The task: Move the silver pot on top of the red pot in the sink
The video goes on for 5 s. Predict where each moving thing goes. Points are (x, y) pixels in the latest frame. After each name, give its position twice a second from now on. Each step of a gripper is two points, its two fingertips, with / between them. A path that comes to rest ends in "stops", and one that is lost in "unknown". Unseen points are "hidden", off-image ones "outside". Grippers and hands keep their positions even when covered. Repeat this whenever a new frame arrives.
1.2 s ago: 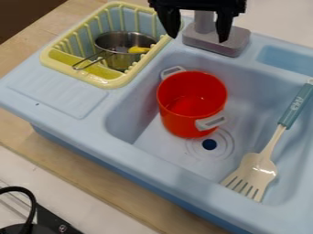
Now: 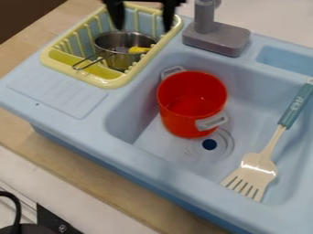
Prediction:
silver pot with wire handle: (123, 52) (123, 52) (123, 52) (123, 52) (123, 52) (122, 52) (124, 51) (128, 44) (129, 34) (148, 43) (168, 52)
yellow-handled toy knife: (134, 50) (134, 50) (134, 50) (134, 50) (134, 50) (134, 50) (136, 50) (138, 43) (140, 34) (158, 42) (175, 51)
black robot gripper: (119, 30)/(167, 31) (91, 23)/(135, 18) (92, 31)/(134, 24) (89, 43)/(129, 35) (89, 51)/(127, 43) (91, 57)/(126, 50) (96, 59)/(117, 54) (99, 54)/(109, 49) (97, 45)/(106, 42) (112, 55)/(121, 51) (127, 65)/(136, 61)

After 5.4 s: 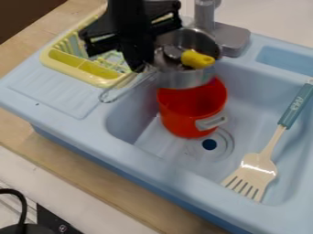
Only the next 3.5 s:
silver pot with wire handle: (183, 60) (195, 75) (200, 71) (198, 78) (193, 75) stops
yellow-handled toy knife: (190, 57) (206, 74) (209, 69) (209, 77) (204, 76) stops
black robot gripper: (139, 72)/(148, 68) (152, 87)/(161, 83) (156, 85)/(166, 81) (158, 91)/(167, 87) (154, 90)/(163, 86) (145, 86)/(170, 79) (133, 77)/(179, 64) (133, 61)/(179, 45)

